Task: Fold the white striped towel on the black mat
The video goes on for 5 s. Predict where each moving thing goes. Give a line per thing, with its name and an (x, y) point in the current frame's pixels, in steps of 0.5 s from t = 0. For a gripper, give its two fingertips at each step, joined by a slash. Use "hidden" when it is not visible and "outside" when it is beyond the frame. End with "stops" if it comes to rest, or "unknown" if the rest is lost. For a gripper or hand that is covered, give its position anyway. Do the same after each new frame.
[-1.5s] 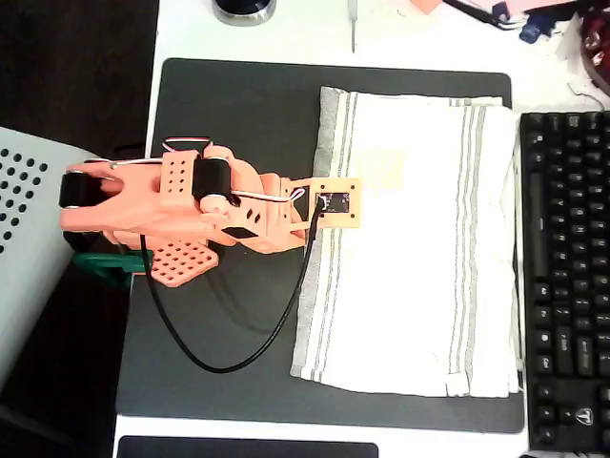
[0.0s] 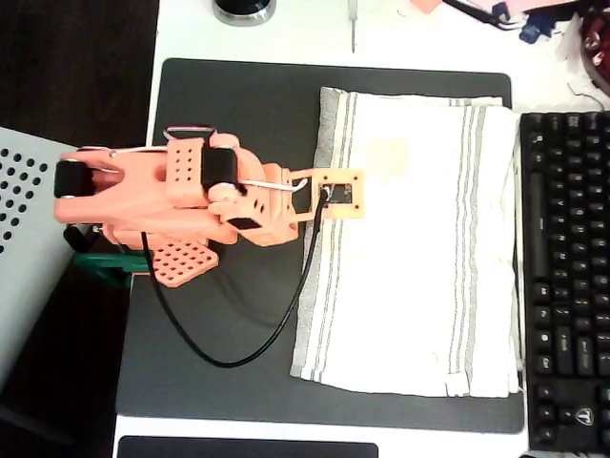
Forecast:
white striped towel: (411, 244) (411, 244) (411, 244) (411, 244) (411, 244) (411, 244) (411, 244) (411, 244) (409, 221) (407, 213) (406, 221)
orange robot gripper: (285, 221)/(285, 213) (323, 176)/(324, 163) (360, 131)/(363, 112) (387, 106)/(391, 82) (398, 109)/(403, 83) (404, 112)/(409, 86) (403, 111)/(407, 92) (404, 108)/(405, 98) (400, 77)/(401, 69) (400, 75)/(401, 67) (391, 109)/(392, 101)

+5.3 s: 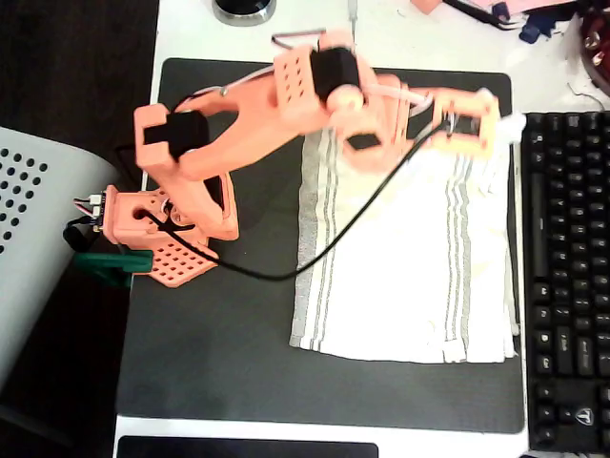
white striped towel: (405, 231) (403, 278) (402, 284) stops
orange robot gripper: (386, 146)/(387, 138) (377, 265)/(380, 258) (361, 342)/(365, 334) (318, 325)/(326, 308) (296, 310)/(305, 288) (341, 303)/(350, 281) (421, 315)/(429, 295) (445, 332)/(454, 313) (411, 310)/(419, 290) (334, 261)/(340, 240) (289, 232)/(291, 217)

